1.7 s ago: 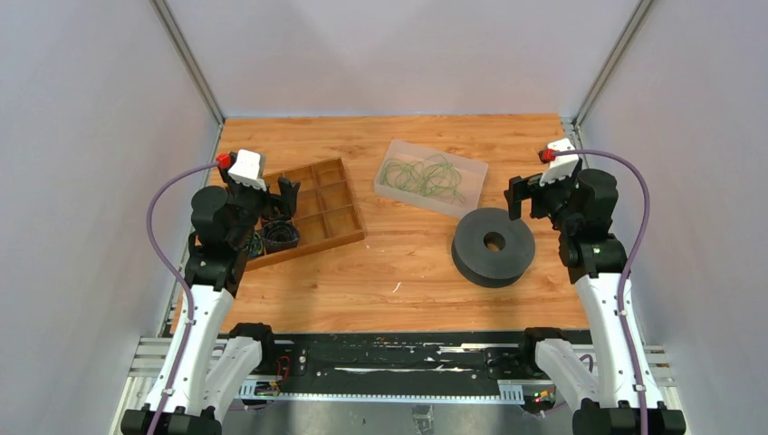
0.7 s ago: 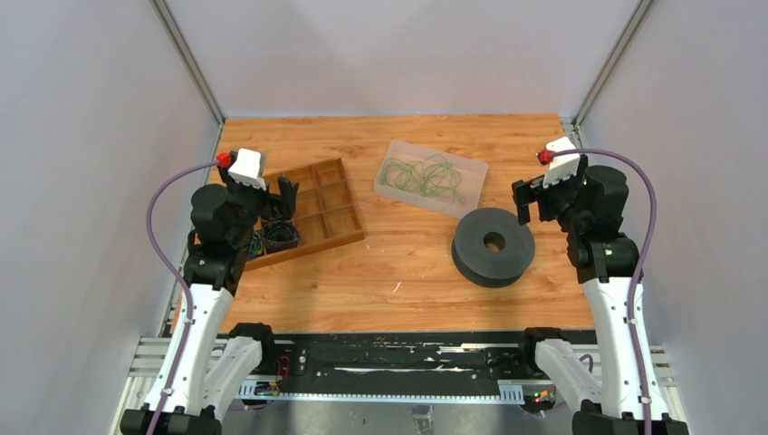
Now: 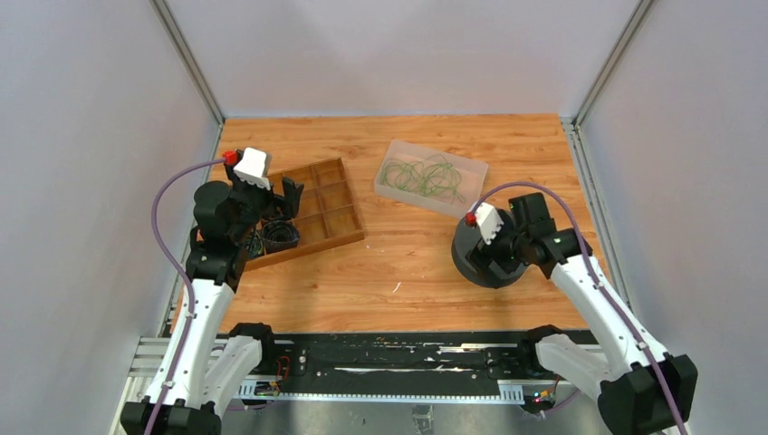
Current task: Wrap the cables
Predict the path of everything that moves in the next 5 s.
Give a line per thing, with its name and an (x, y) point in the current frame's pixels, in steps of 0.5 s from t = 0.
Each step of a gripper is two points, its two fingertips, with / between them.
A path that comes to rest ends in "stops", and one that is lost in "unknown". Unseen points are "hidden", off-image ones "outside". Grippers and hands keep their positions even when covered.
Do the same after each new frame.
dark grey spool: (493, 248) (493, 248) (474, 255) (439, 258) (431, 258) stops
thin green cable: (424, 178) (424, 178) (424, 178) (424, 178) (424, 178) (424, 178) (424, 178) (424, 178) (430, 171) (439, 161) (445, 152)
robot's left gripper: (266, 171)/(302, 183) (268, 170)/(304, 183) (270, 171)/(305, 184) (272, 172)/(307, 185) (276, 174)/(310, 188) (276, 173)/(310, 188) (277, 173)/(310, 188) (277, 173)/(311, 188) (277, 173)/(311, 188) (277, 171)/(310, 185) (288, 167)/(320, 185)
robot's right gripper: (480, 275)/(500, 246) (473, 276)/(491, 249) (463, 282)/(474, 254) (427, 294)/(430, 262) (422, 286)/(425, 251) (445, 200)/(464, 182) (443, 190)/(459, 182) (442, 188)/(452, 182) (446, 186)/(447, 185) (469, 120)/(470, 119) (512, 34)/(513, 33)

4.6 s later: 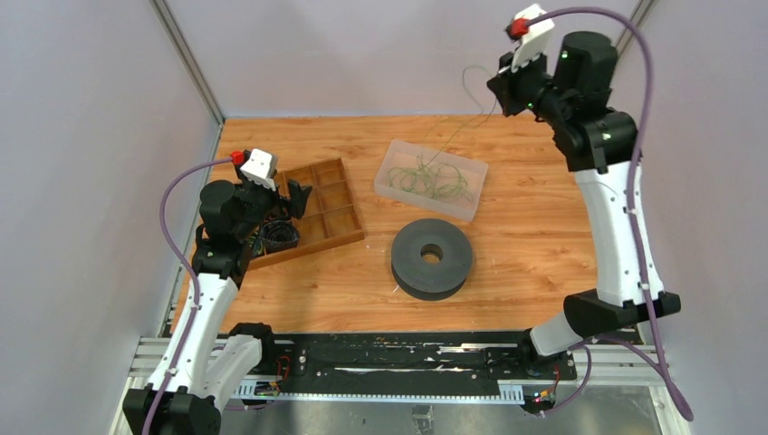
thin green cable: (442, 159) (447, 150) (451, 141) (453, 134) (442, 129) (402, 111) (229, 141) (265, 158) (348, 182) (363, 206) (343, 217)
robot's left gripper: (277, 171)/(310, 185) (315, 157)/(343, 181) (413, 131)/(431, 161) (451, 145)/(460, 162) (450, 92)/(450, 92) (383, 6)/(383, 6) outside outside (324, 48)/(324, 48) (355, 111)/(355, 111) (315, 109)/(315, 109)
robot's right gripper: (488, 83)/(489, 83) (515, 16)/(516, 15) (493, 26)/(494, 25) (510, 32)/(510, 31) (495, 53)/(495, 53) (488, 80)/(491, 79) (445, 135)/(456, 127) (431, 190)/(443, 180) (460, 212)/(472, 198) (463, 206)/(472, 193) (466, 172)/(476, 159)

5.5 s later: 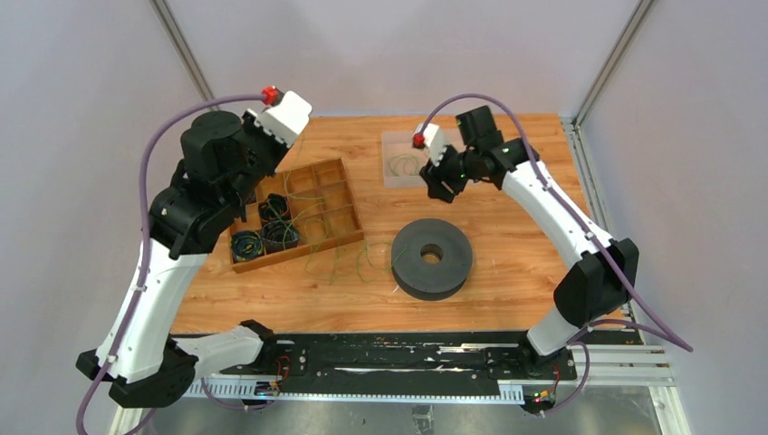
thin green cable: (322, 228) (322, 259) (320, 280) (314, 288) (310, 293) (311, 292) (315, 290) stops
robot's left gripper: (276, 127)/(276, 127) (282, 231)/(282, 232) (289, 244)/(294, 260) (348, 233)/(356, 263) (376, 257)/(383, 280) (381, 274)/(381, 275) (377, 259)/(377, 259) (379, 270)/(379, 270) (380, 268)/(380, 268) (385, 255)/(384, 261) (386, 257)/(385, 261)
robot's right gripper: (429, 196)/(437, 179) (423, 227)/(430, 212) (432, 230)/(440, 215) (441, 225)/(450, 210) (453, 226)/(464, 212) (455, 226)/(466, 212) (439, 224)/(447, 210) (413, 244)/(414, 220) (409, 256)/(408, 250) stops

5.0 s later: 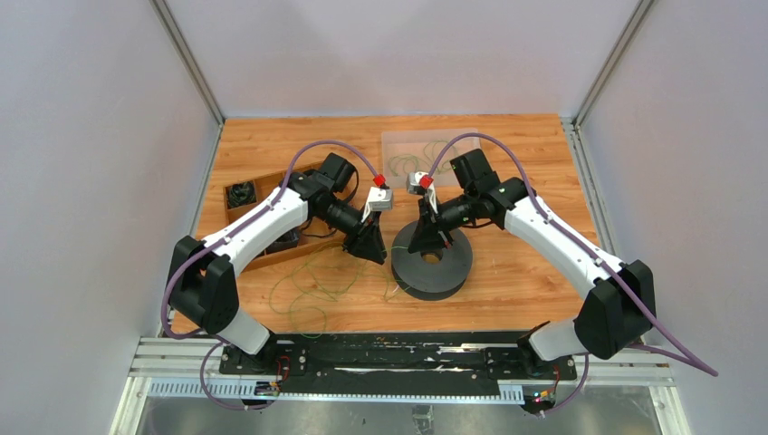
dark grey spool: (431, 258) (431, 258) (431, 258) (431, 258) (431, 258) (431, 258) (431, 258) (424, 245) (417, 230) (390, 238) (394, 235)
robot's left gripper: (386, 257)/(385, 261) (385, 259)/(385, 260) (359, 234)/(359, 234) (325, 205)/(325, 205) (329, 206)/(329, 206) (331, 210)/(331, 210) (331, 209)/(331, 209) (332, 210)/(332, 210) (339, 204)/(339, 204) (346, 198)/(346, 198) (335, 188)/(335, 188)
robot's right gripper: (408, 250)/(408, 249) (409, 251)/(409, 251) (425, 254)/(430, 234) (426, 285)/(431, 258) (424, 289)/(428, 260) (423, 291)/(426, 263) (428, 294)/(431, 266) (427, 291)/(431, 265) (410, 252)/(419, 233) (384, 241)/(391, 238) (393, 229)/(398, 231)

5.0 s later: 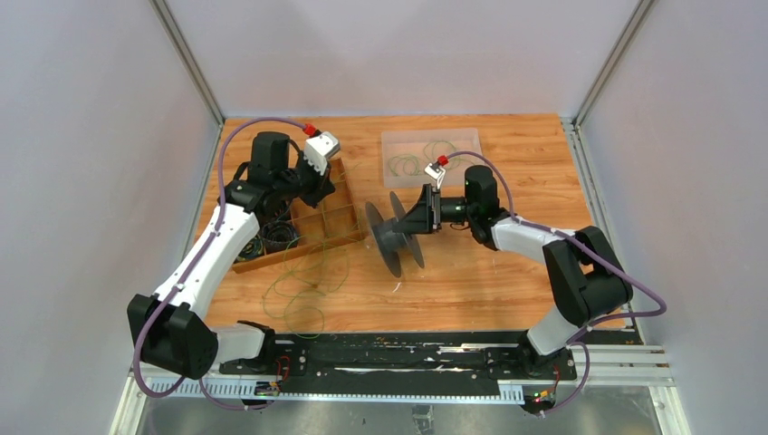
dark grey spool: (395, 234) (397, 234) (399, 233) (401, 233) (403, 232) (409, 231) stops
robot's left gripper: (335, 188)/(335, 188) (335, 188)/(335, 188) (334, 186)/(334, 186) (334, 186)/(334, 186) (335, 187)/(335, 187) (336, 187)/(336, 187) (336, 188)/(336, 188) (338, 188)/(338, 188) (344, 184)/(344, 184) (357, 189)/(357, 189) (363, 212)/(363, 212)
robot's right gripper: (394, 228)/(398, 231) (399, 228)/(403, 230) (400, 229)/(404, 231) (401, 230)/(406, 232) (406, 229)/(412, 230) (410, 228)/(417, 228) (415, 229)/(424, 229) (421, 224)/(435, 219) (423, 238)/(435, 228) (426, 240)/(433, 233) (431, 235)/(435, 231)

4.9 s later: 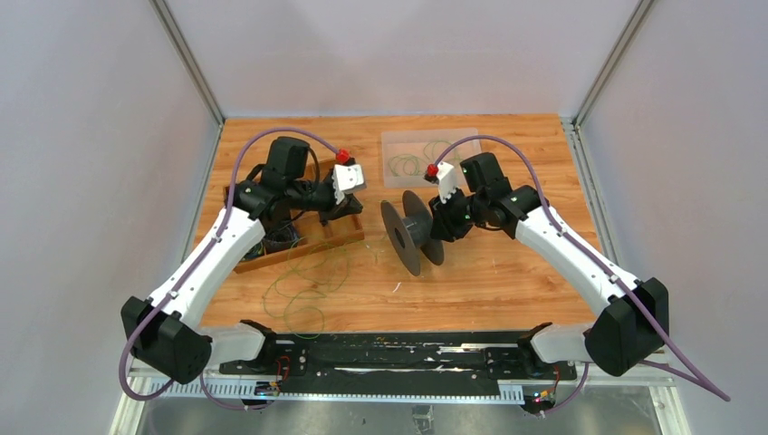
dark grey spool: (412, 233) (409, 233) (405, 234) (403, 235) (404, 237) (408, 241) (411, 245) (414, 248) stops
robot's left gripper: (362, 210)/(362, 210) (357, 199)/(357, 199) (364, 194)/(364, 194) (377, 199)/(377, 199) (380, 207)/(380, 207) (385, 211)/(385, 211) (390, 209)/(390, 209) stops
robot's right gripper: (431, 235)/(435, 231) (428, 234)/(431, 230) (424, 234)/(427, 229) (424, 235)/(427, 229) (414, 234)/(423, 220) (408, 228)/(418, 214) (409, 226)/(419, 213) stops

